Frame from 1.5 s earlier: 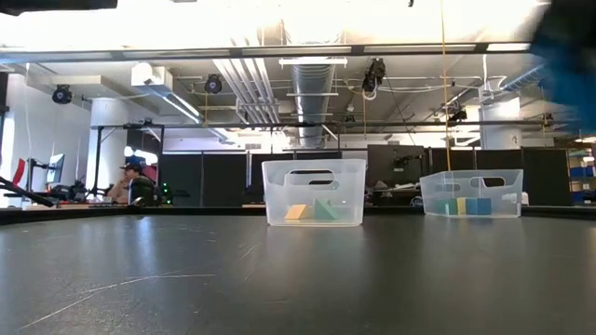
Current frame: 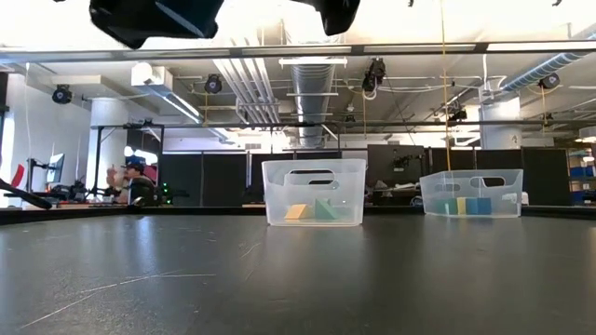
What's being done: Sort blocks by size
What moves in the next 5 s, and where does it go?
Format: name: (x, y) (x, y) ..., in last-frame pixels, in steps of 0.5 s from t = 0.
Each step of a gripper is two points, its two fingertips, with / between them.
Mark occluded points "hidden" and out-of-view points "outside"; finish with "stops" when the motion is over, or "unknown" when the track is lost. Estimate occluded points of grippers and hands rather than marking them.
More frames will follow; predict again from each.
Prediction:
left gripper: outside outside outside outside outside outside outside outside outside (172, 81)/(176, 75) (155, 69)/(153, 58)
right gripper: (154, 26)/(210, 28) (162, 28)/(227, 15) outside outside outside outside outside outside (319, 28)/(328, 47) (368, 85)/(371, 90) (426, 93)/(425, 100)

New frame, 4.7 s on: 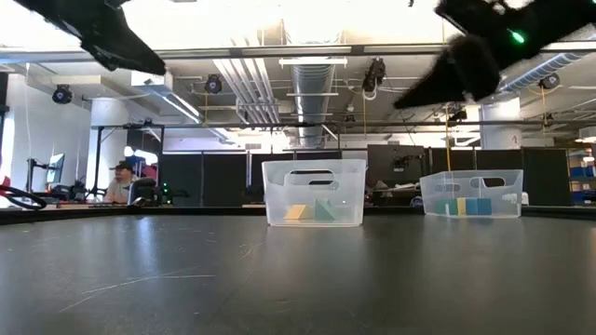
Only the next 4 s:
left gripper: (162, 74)/(166, 67) (151, 65)/(145, 51) (150, 77)/(140, 63) (149, 81)/(137, 66) (150, 84)/(139, 69) (154, 94)/(145, 82) (158, 107)/(150, 94) (160, 122)/(154, 111) (160, 127)/(155, 116)
right gripper: (394, 103)/(397, 108) (447, 86)/(443, 94) (484, 64)/(458, 85) (481, 68)/(457, 89) (463, 81)/(450, 96) (464, 80)/(452, 95) (462, 89)/(451, 103) (463, 91)/(451, 105) (463, 90)/(451, 109)

